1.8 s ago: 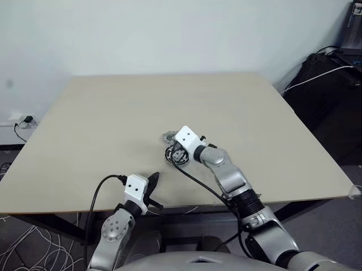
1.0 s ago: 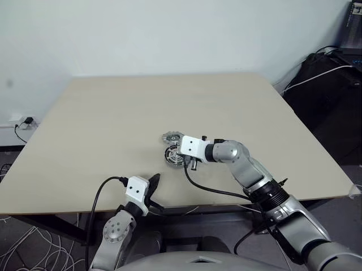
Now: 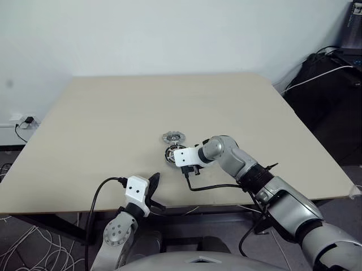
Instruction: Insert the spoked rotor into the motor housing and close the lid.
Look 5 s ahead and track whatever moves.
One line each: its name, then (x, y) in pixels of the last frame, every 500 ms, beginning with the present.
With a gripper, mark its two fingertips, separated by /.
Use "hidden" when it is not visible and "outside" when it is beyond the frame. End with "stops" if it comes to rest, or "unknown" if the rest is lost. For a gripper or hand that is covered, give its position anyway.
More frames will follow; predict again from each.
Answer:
gray motor housing with hinged lid: (175, 150) (186, 156) (190, 161) (186, 163) (186, 165) (186, 166) (186, 166) (186, 166) (184, 163) (182, 161) (182, 160)
spoked rotor: (176, 155) (185, 161) (186, 166) (179, 167) (175, 164) (174, 163) (174, 164) (174, 164) (172, 163) stops
right gripper: (184, 156)/(184, 160) (193, 162)/(192, 165) (189, 168)/(187, 171) (174, 166)/(173, 168) (165, 163)/(164, 165) (178, 167)/(177, 169) (196, 173)/(195, 175) (210, 177)/(208, 179) (209, 169)/(207, 171) (208, 162)/(207, 163) (191, 157)/(190, 159)

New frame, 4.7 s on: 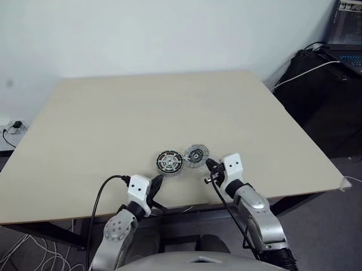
right gripper: (208, 159)/(206, 160) (185, 161)/(184, 163) (187, 179)/(186, 181) (201, 172)/(199, 174) (208, 172)/(206, 174) (206, 170)/(204, 172) (201, 169)/(199, 171) (204, 163)/(203, 166) (209, 158)/(208, 160) (204, 160)/(205, 164) (203, 161)/(204, 165)

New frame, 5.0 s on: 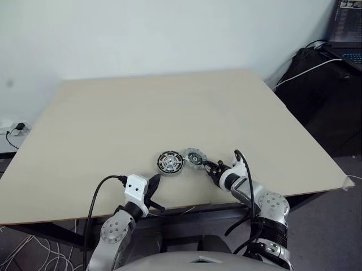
gray motor housing with hinged lid: (182, 161) (180, 160) (179, 158) (174, 158) (169, 159) (167, 161) (168, 163) stops
left gripper: (158, 174)/(161, 174) (160, 173)/(162, 174) (159, 170)/(161, 171) (157, 173)/(159, 174) (158, 175)/(160, 176) (159, 172)/(161, 173) (160, 167)/(162, 168) (157, 167)/(159, 168) (159, 168)/(162, 169) (164, 170)/(167, 171) (171, 173)/(173, 173)
right gripper: (203, 161)/(204, 165) (204, 158)/(205, 163) (201, 155)/(200, 158) (192, 152)/(190, 155) (182, 151)/(180, 154) (175, 153)/(172, 156) (166, 164)/(160, 174) (175, 151)/(162, 168) stops

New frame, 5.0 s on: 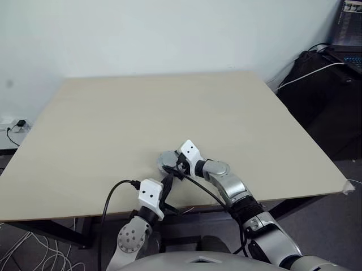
left gripper: (171, 173)/(173, 173) (170, 172)/(173, 172) (166, 169)/(169, 170) (145, 176)/(148, 176) (140, 179)/(142, 179) (145, 177)/(147, 178) (142, 181)/(144, 182) (142, 184)/(144, 185) (143, 183)/(145, 183) (136, 161)/(138, 161) (146, 155)/(148, 156)

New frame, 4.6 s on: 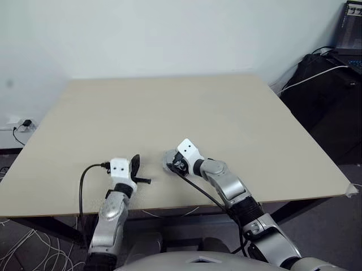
left gripper: (137, 154)/(140, 155) (149, 156)/(151, 157) (160, 157)/(161, 159) (165, 158)/(166, 160) (166, 160)/(167, 162) (165, 162)/(166, 164) (167, 163)/(169, 165) (166, 162)/(167, 164) (163, 160)/(164, 163) (159, 160)/(160, 162) (159, 160)/(160, 162)
right gripper: (177, 152)/(167, 164) (177, 152)/(166, 164) (176, 152)/(166, 164) (182, 155)/(170, 168) (197, 164)/(182, 178) (197, 167)/(182, 168) (181, 161)/(178, 162) (181, 154)/(180, 157) (173, 159)/(173, 162) (172, 164)/(176, 171) (172, 165)/(178, 172)

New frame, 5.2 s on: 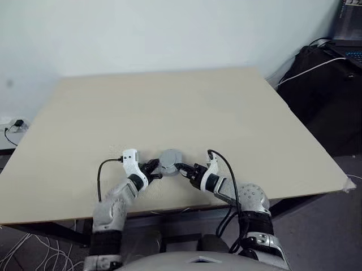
gray motor housing with hinged lid: (171, 162) (179, 157) (176, 152) (165, 158) (158, 159) (152, 159) (147, 159) (135, 145) (128, 135) (122, 140) (121, 143)
left gripper: (158, 159)/(160, 161) (145, 169)/(146, 170) (152, 166)/(153, 169) (156, 162)/(158, 170) (154, 161)/(156, 169) (150, 159)/(151, 167) (146, 158)/(147, 165) (134, 143)/(135, 150) (128, 131)/(129, 138) (123, 137)/(124, 147) (118, 163)/(132, 167)
right gripper: (174, 164)/(180, 172) (184, 159)/(188, 167) (181, 154)/(186, 162) (171, 160)/(177, 168) (169, 165)/(175, 172) (169, 169)/(175, 175) (169, 173)/(174, 178) (191, 167)/(176, 174) (196, 163)/(179, 176) (196, 164)/(179, 176) (201, 162)/(182, 173)

